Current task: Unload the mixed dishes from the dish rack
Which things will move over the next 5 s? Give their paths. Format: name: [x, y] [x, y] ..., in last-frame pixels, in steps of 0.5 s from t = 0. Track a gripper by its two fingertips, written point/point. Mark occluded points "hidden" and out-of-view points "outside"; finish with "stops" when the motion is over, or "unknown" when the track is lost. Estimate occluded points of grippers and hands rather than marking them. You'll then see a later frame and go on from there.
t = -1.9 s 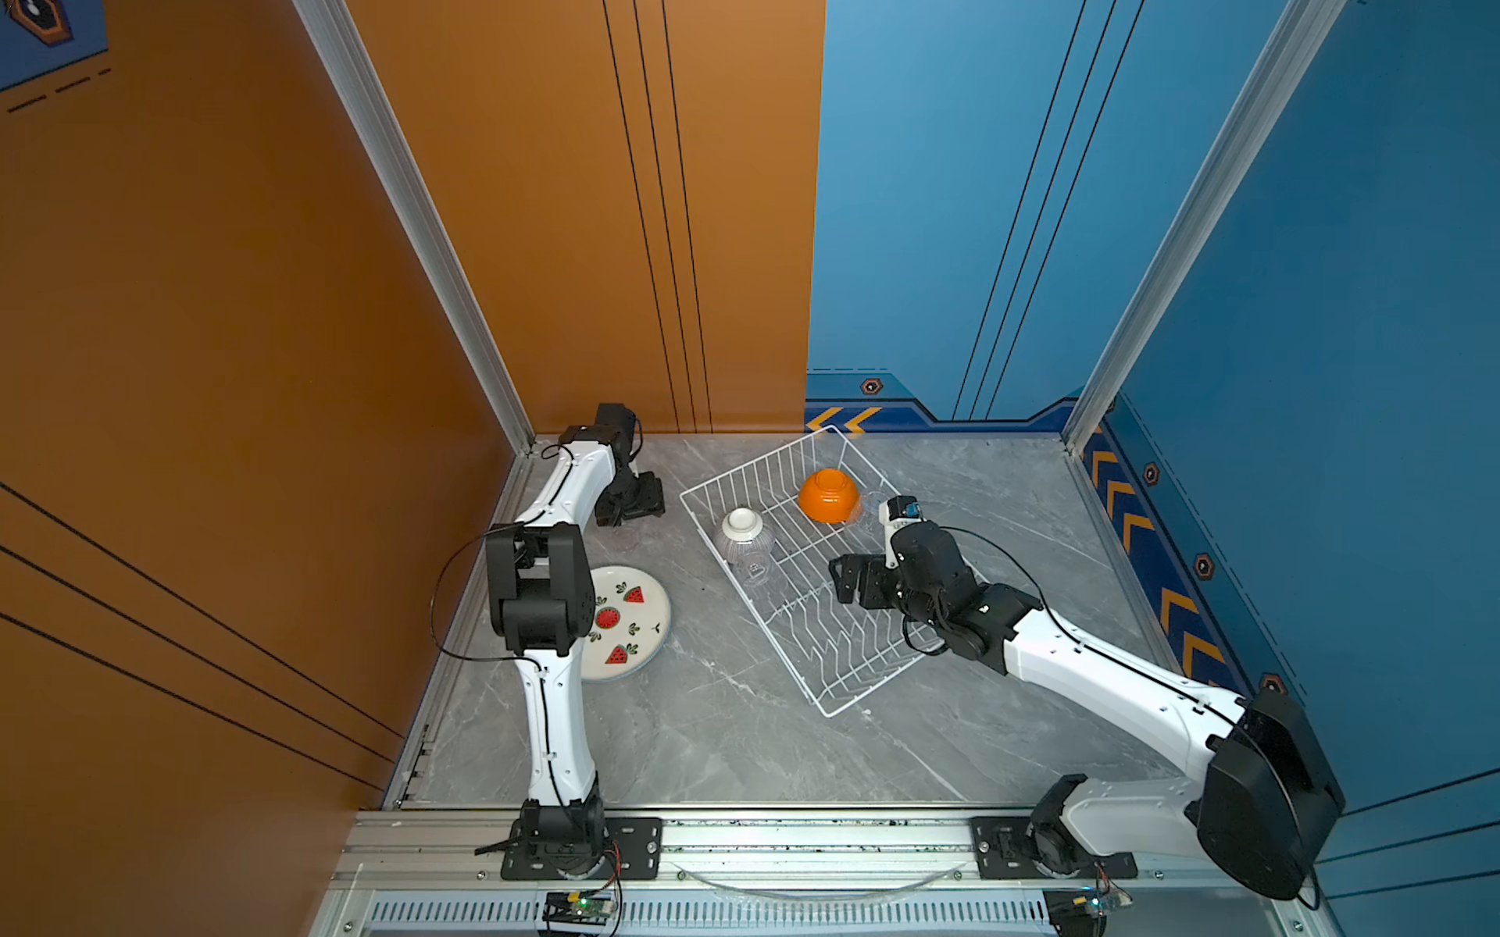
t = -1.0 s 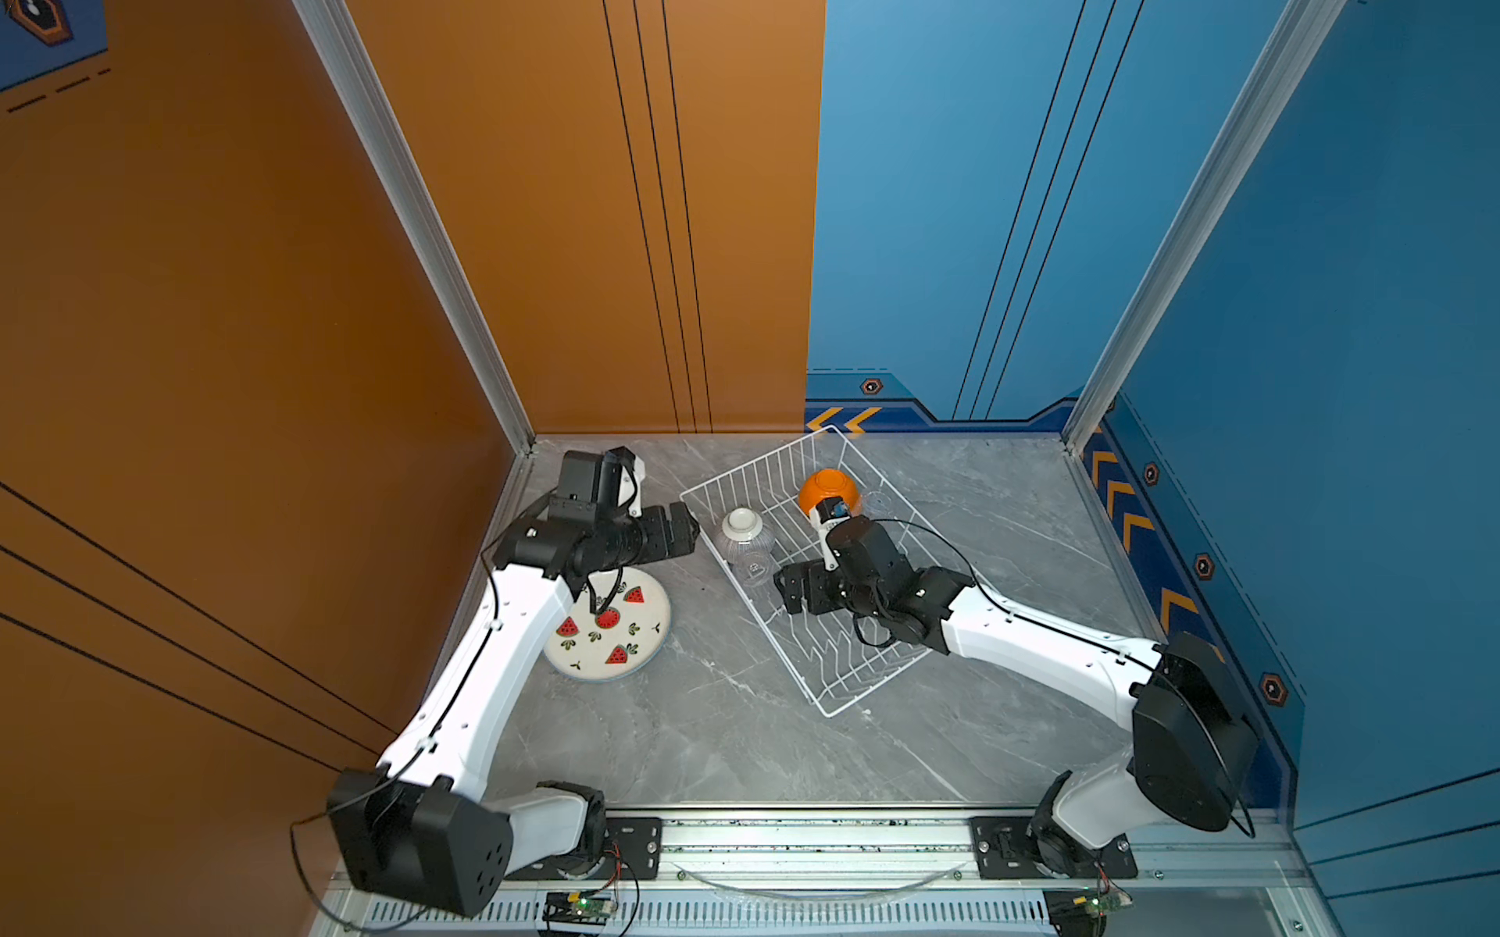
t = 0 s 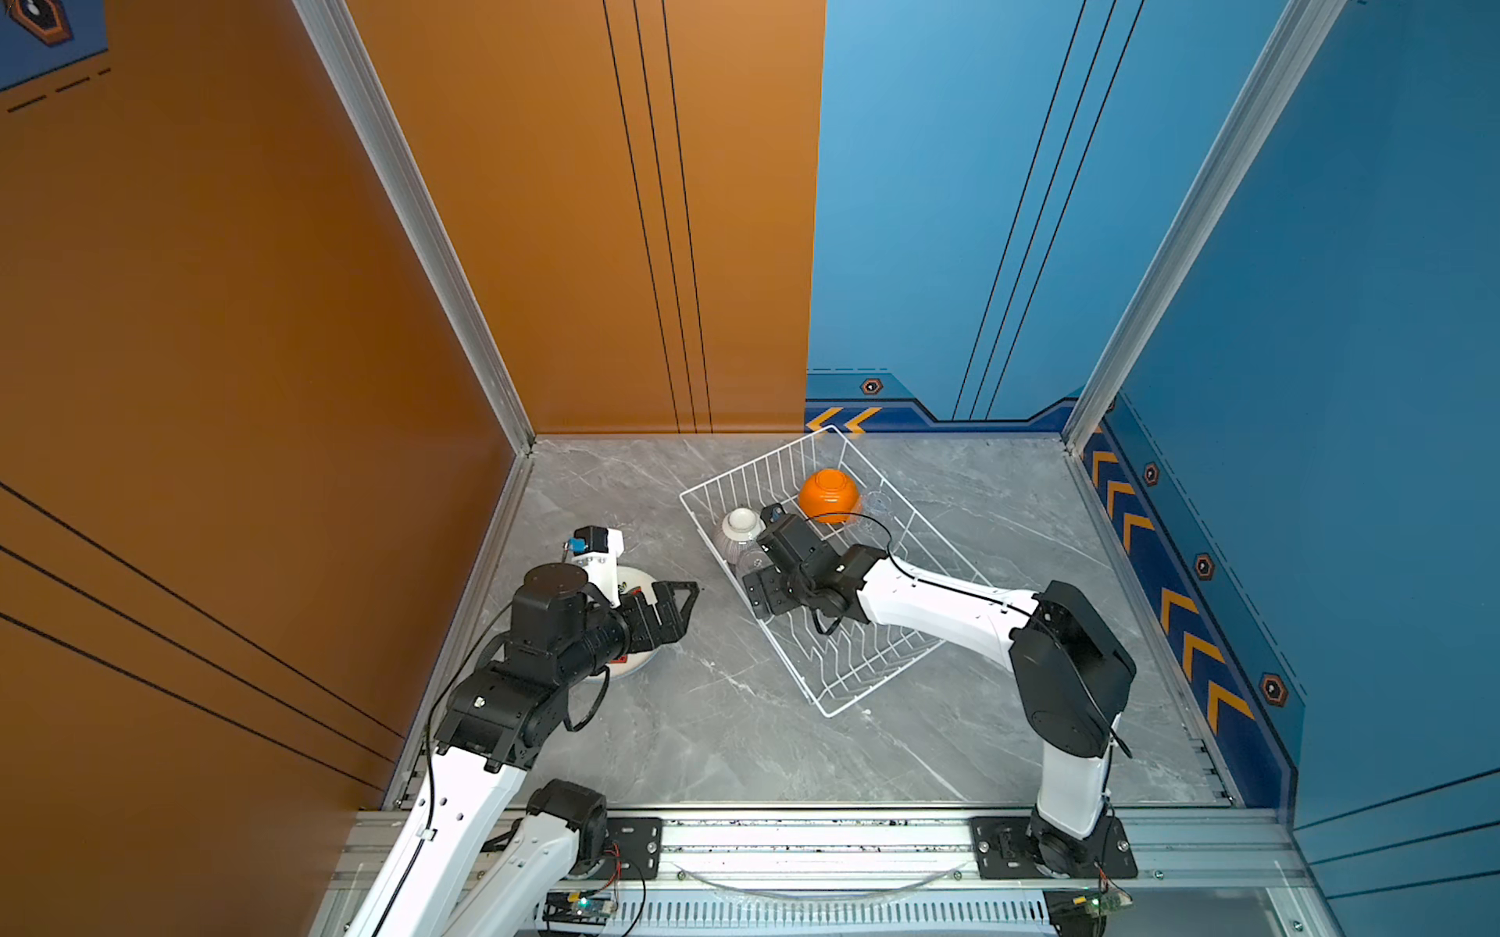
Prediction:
clear drinking glass: [755, 565] [746, 566] [737, 566] [738, 569] [748, 569] [772, 559] [802, 557] [816, 555] [816, 550] [816, 539] [816, 532]
robot's left gripper: [643, 598]/[696, 588] [645, 601]/[698, 590] [646, 607]/[699, 596] [645, 608]/[699, 597] [645, 611]/[698, 599] [660, 607]/[709, 595] [709, 584]/[751, 583] [752, 566]/[787, 575] [790, 567]/[816, 576] [811, 553]/[828, 562] [833, 548]/[835, 550]
robot's right gripper: [751, 590]/[803, 568] [734, 580]/[785, 559] [721, 568]/[771, 551] [731, 564]/[769, 554] [745, 559]/[784, 550] [784, 536]/[824, 535] [813, 532]/[850, 538] [822, 534]/[854, 544] [821, 528]/[850, 542] [821, 518]/[845, 535] [818, 511]/[836, 532]

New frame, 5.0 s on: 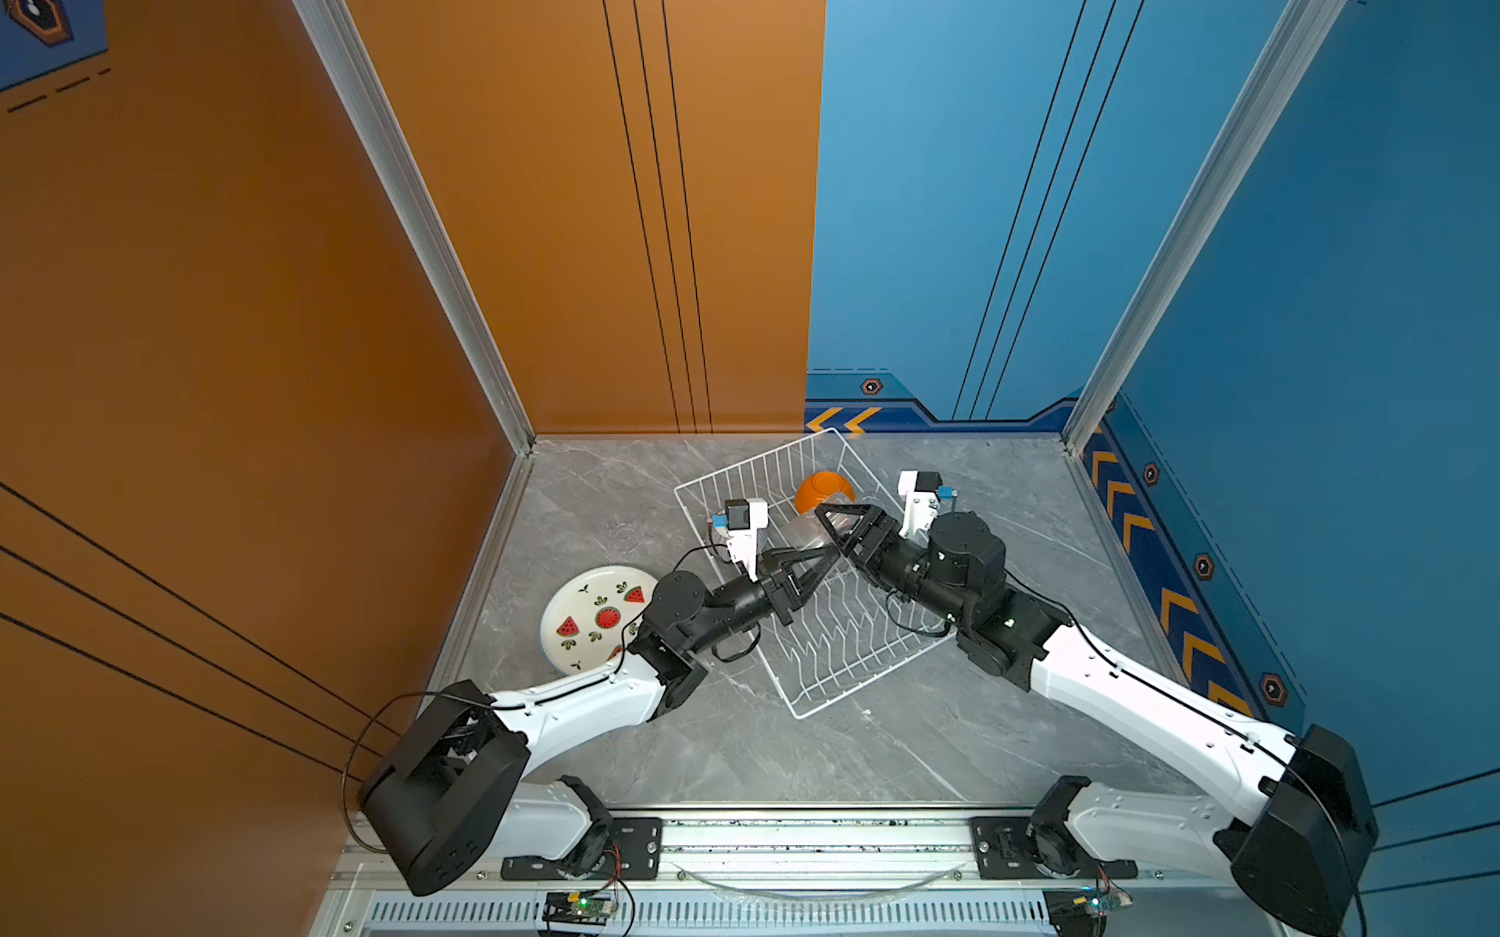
clear drinking glass: [816, 532] [806, 537] [733, 519] [614, 486] [555, 488] [566, 481] [579, 485] stops
robot's left gripper: [833, 548]/[835, 550] [822, 549]/[824, 550] [755, 522]/[759, 522] [589, 494]/[594, 492] [545, 514]/[548, 511] [558, 512]/[562, 509] [570, 516]/[574, 514] [562, 526]/[595, 509] [533, 518]/[585, 487] [581, 568]/[640, 544] [620, 613]/[674, 595]
robot's right gripper: [818, 511]/[836, 532] [820, 521]/[847, 547] [851, 531]/[889, 551] [889, 546]/[940, 558] [916, 591]/[969, 598] [922, 602]/[974, 610] [918, 610]/[970, 618] [918, 612]/[971, 621] [921, 610]/[974, 620] [901, 605]/[957, 613] [859, 542]/[915, 552]

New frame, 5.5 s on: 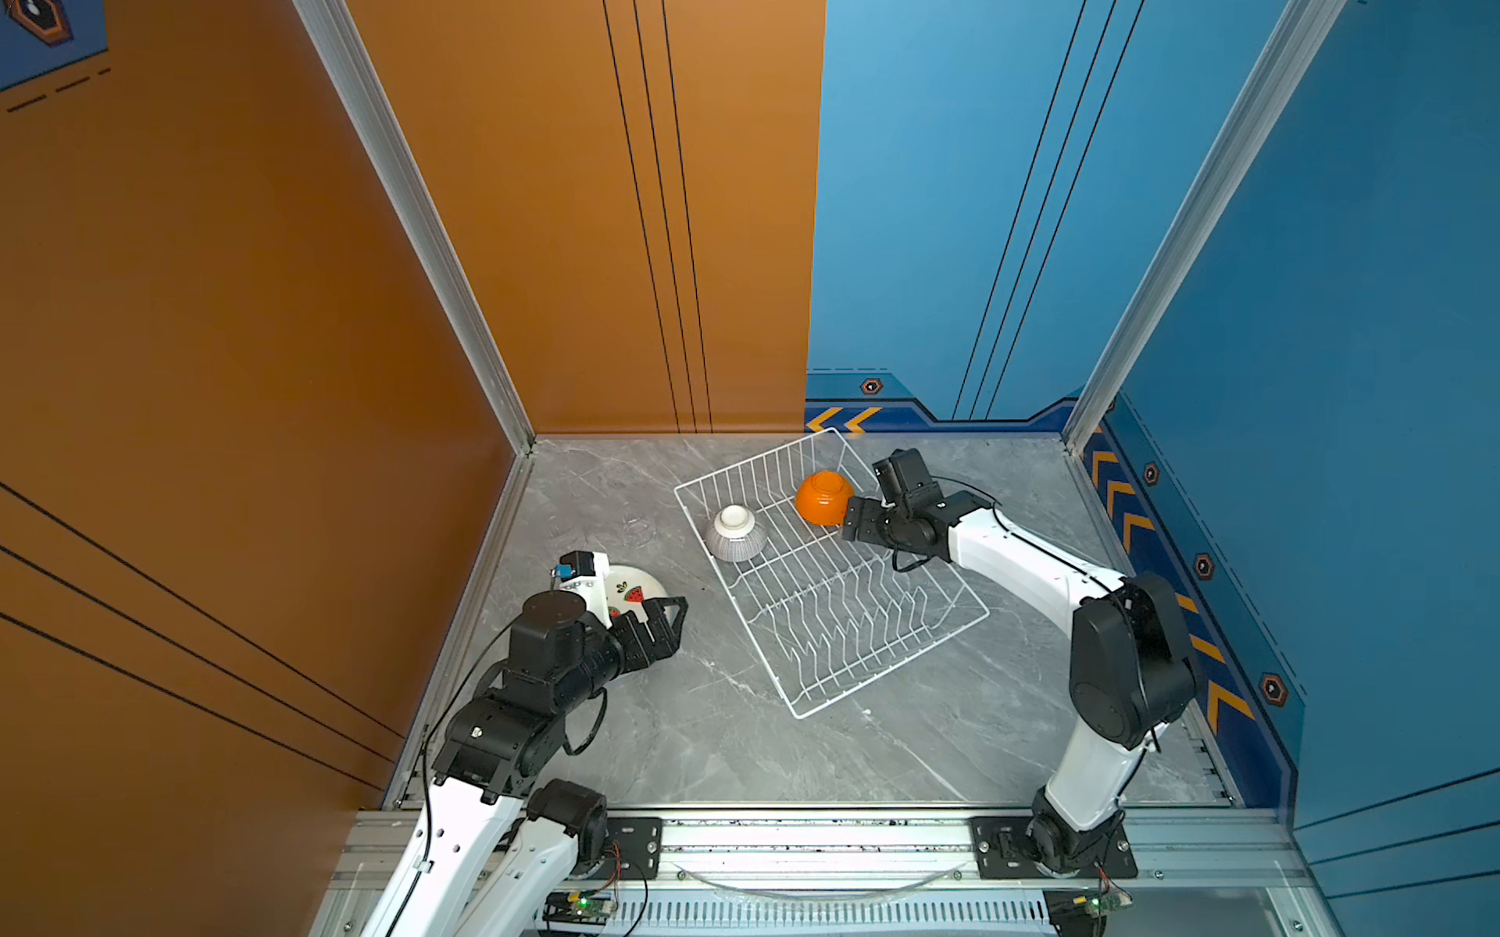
clear drinking glass: [848, 520] [842, 512] [836, 506] [831, 506] [824, 510] [817, 516] [816, 516] [813, 513] [815, 528] [816, 547] [804, 545]
robot's left gripper: [633, 619]/[686, 603] [634, 620]/[687, 605] [640, 620]/[693, 604] [641, 617]/[693, 601] [642, 620]/[694, 604] [645, 620]/[697, 603] [645, 622]/[697, 606] [646, 624]/[697, 607] [657, 615]/[705, 601] [680, 601]/[724, 595] [695, 589]/[736, 586]
robot's right gripper: [846, 521]/[896, 531] [840, 511]/[888, 518] [839, 499]/[883, 503] [831, 506]/[870, 507] [828, 507]/[864, 508] [817, 515]/[858, 514] [819, 519]/[856, 518] [817, 499]/[856, 502] [818, 519]/[856, 526] [818, 529]/[849, 542] [801, 524]/[828, 538]

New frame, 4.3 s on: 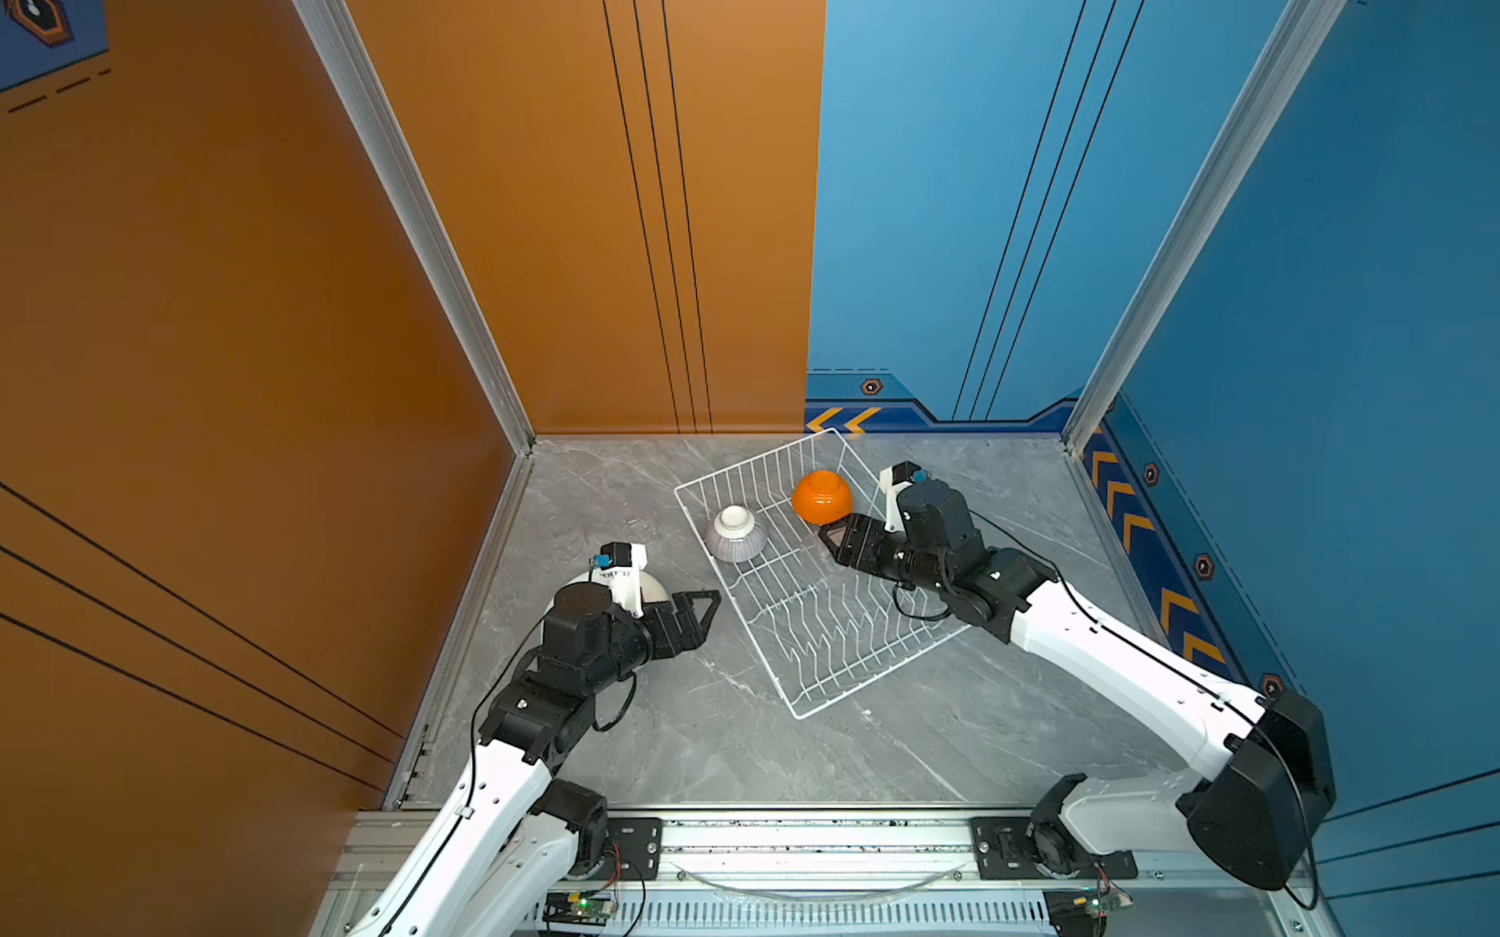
clear drinking glass: [820, 548] [808, 545] [797, 544] [791, 548] [790, 548] [790, 548] [790, 548] [788, 541] [787, 537] [786, 535] [736, 529]
robot's left gripper: [673, 605]/[719, 596] [689, 594]/[731, 589] [708, 583]/[748, 581] [724, 581]/[764, 583] [735, 578]/[771, 584] [749, 570]/[779, 580] [780, 565]/[805, 578] [809, 566]/[814, 569] [808, 556]/[811, 559] [802, 551]/[805, 553] [795, 549]/[798, 550]
robot's right gripper: [822, 531]/[856, 543] [807, 525]/[836, 540] [797, 524]/[824, 539] [789, 528]/[815, 543] [791, 526]/[816, 541] [791, 525]/[817, 540] [789, 525]/[814, 540] [785, 521]/[808, 538] [786, 511]/[805, 533] [781, 517]/[810, 540] [781, 522]/[817, 542]

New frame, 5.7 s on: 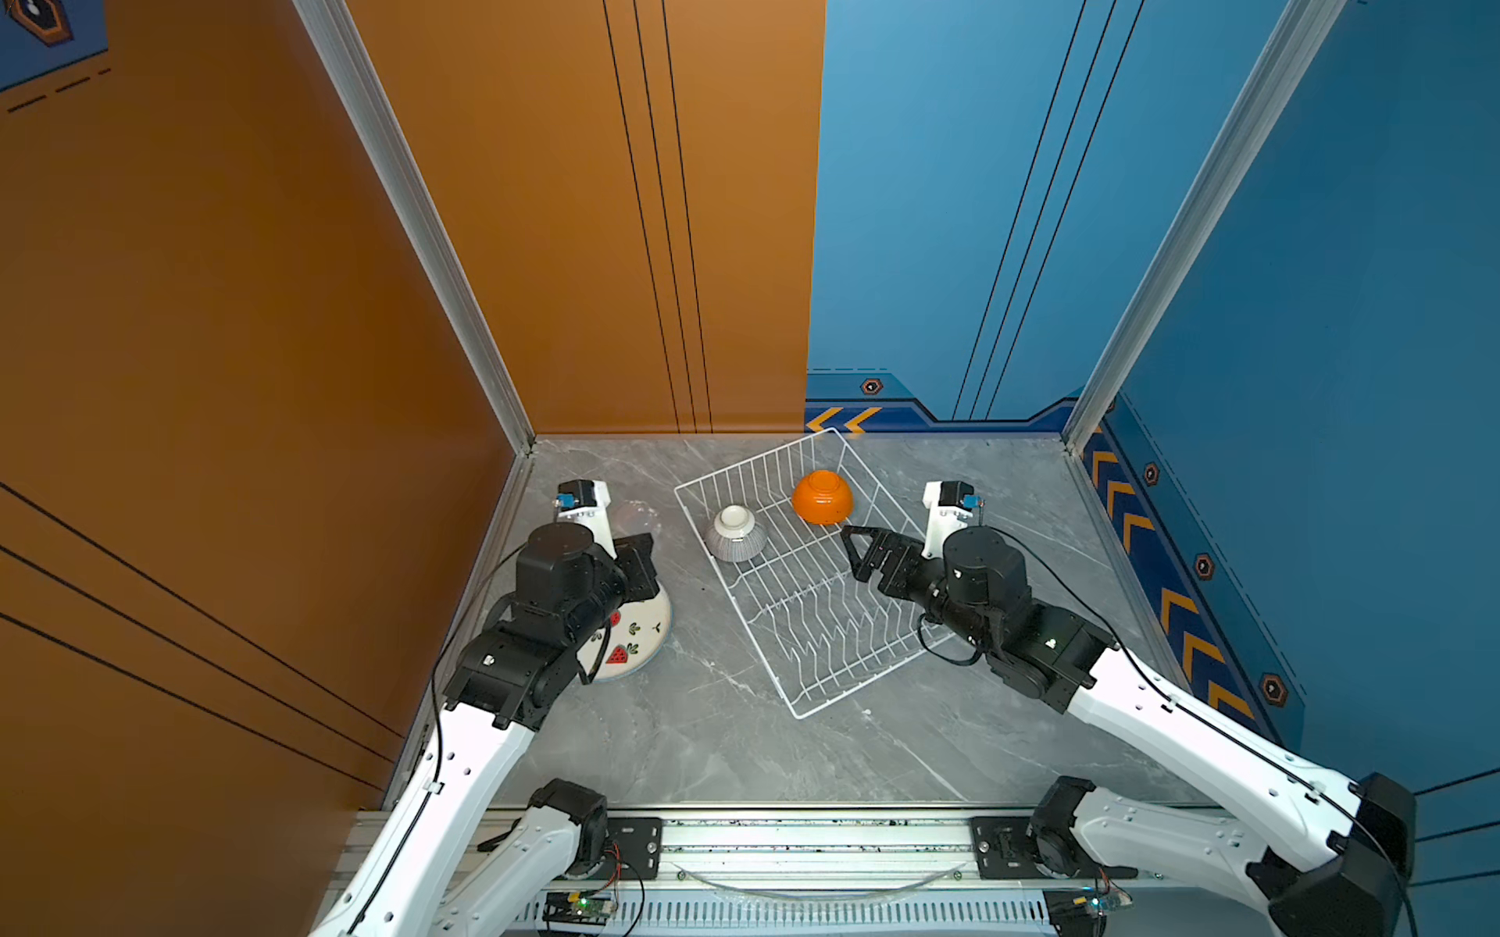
clear drinking glass: [637, 520] [580, 508] [536, 499] [544, 499] stops
robot's left gripper: [644, 539]/[649, 538] [527, 554]/[532, 552] [513, 533]/[517, 531] [532, 533]/[535, 531] [540, 530]/[544, 528] [535, 533]/[552, 523] [529, 539]/[558, 522] [541, 548]/[591, 515] [583, 582]/[633, 553] [621, 617]/[668, 596] [641, 605]/[684, 584]
robot's right gripper: [845, 532]/[892, 546] [887, 552]/[937, 563] [915, 567]/[964, 579] [925, 566]/[976, 580] [922, 567]/[973, 583] [916, 570]/[968, 585] [901, 575]/[952, 590] [891, 579]/[940, 591] [850, 592]/[899, 599] [762, 539]/[812, 546] [744, 525]/[789, 537]

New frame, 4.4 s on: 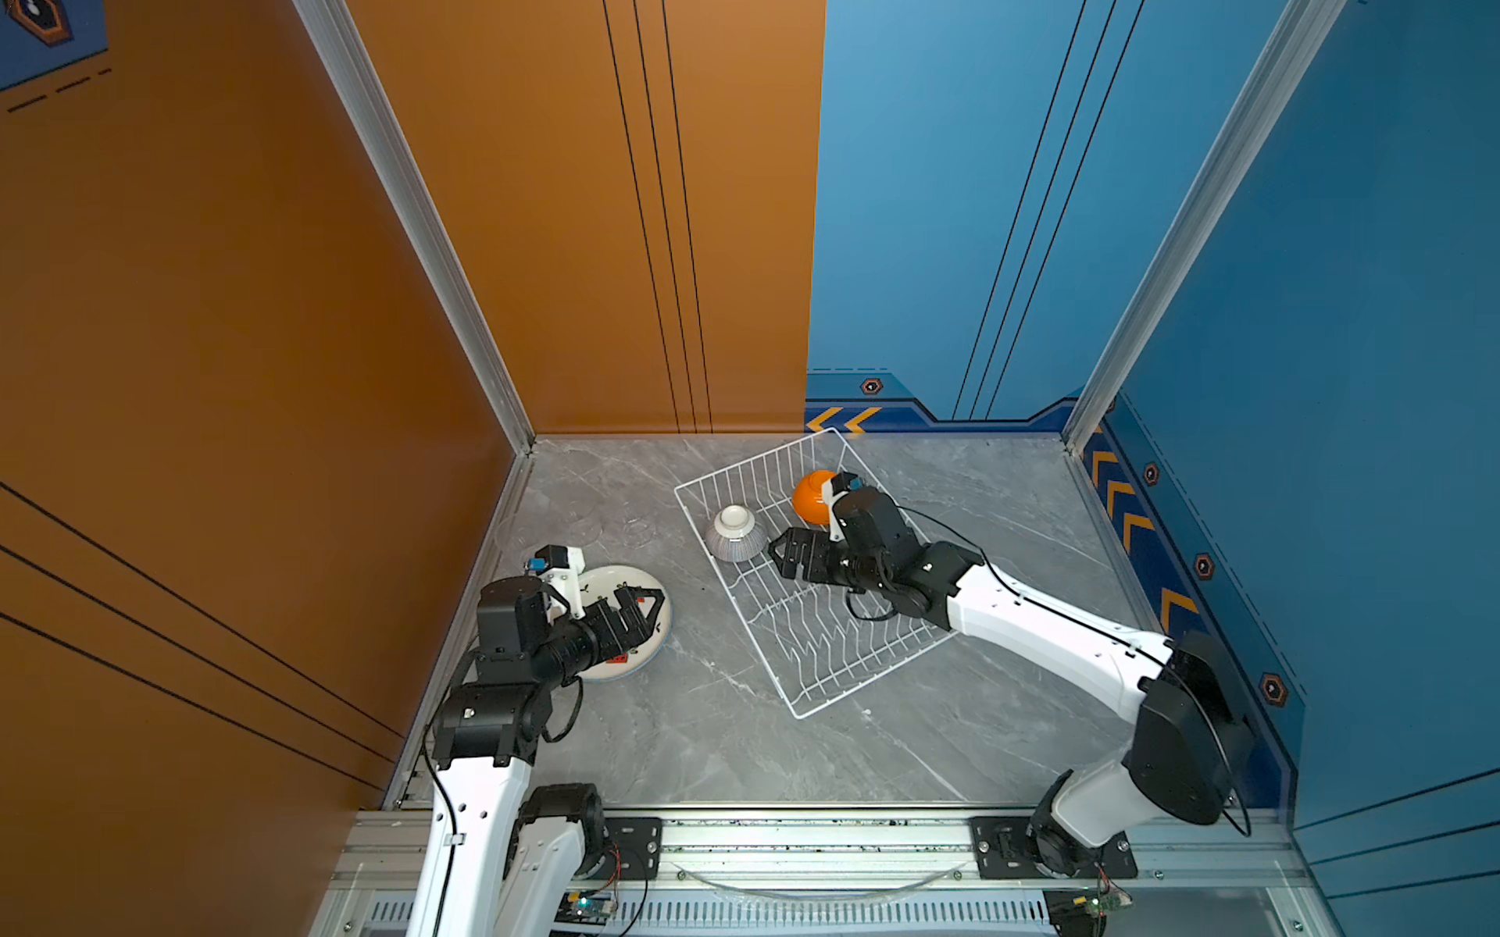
white ribbed bowl: [736, 532] [736, 532] [731, 534] [731, 534] [728, 536] [725, 539] [723, 542] [742, 538] [763, 527] [772, 517] [780, 497]
robot's left gripper: [615, 617]/[663, 596] [641, 607]/[685, 586] [644, 601]/[687, 579] [649, 599]/[692, 576] [651, 598]/[693, 574] [651, 598]/[693, 575] [652, 599]/[694, 575] [652, 599]/[694, 575] [649, 598]/[691, 574] [664, 575]/[703, 550] [720, 518]/[739, 504]
robot's right gripper: [771, 548]/[821, 555] [743, 524]/[788, 535] [737, 517]/[777, 531] [732, 520]/[768, 535] [723, 525]/[758, 540] [719, 524]/[749, 538] [718, 523]/[745, 535] [737, 514]/[766, 523] [766, 513]/[801, 516] [771, 497]/[804, 504] [787, 475]/[812, 493]

